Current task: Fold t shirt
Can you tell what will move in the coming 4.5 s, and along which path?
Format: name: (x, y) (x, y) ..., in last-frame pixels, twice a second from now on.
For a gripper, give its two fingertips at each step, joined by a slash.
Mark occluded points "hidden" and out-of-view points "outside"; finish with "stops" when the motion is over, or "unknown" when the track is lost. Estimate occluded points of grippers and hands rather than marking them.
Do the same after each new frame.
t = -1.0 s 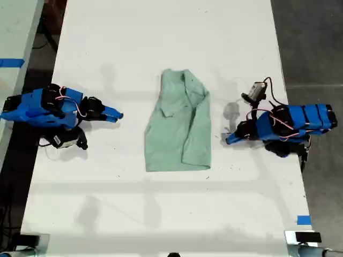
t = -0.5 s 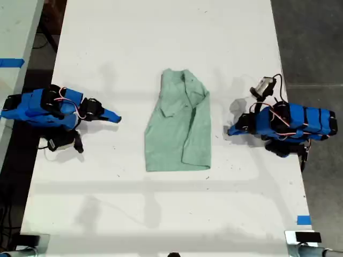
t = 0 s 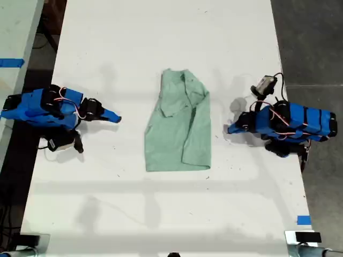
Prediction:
mint green t-shirt: (180, 124) (180, 124) (180, 124) (176, 125) (171, 125) (172, 124) (176, 122) stops
robot's left gripper: (121, 122)/(121, 122) (119, 124)/(119, 124) (142, 140)/(152, 142) (148, 139)/(154, 140) (138, 135)/(138, 135) (168, 130)/(168, 130) (177, 130)/(179, 130) (126, 108)/(126, 108) (118, 124)/(118, 124) (118, 124)/(118, 124)

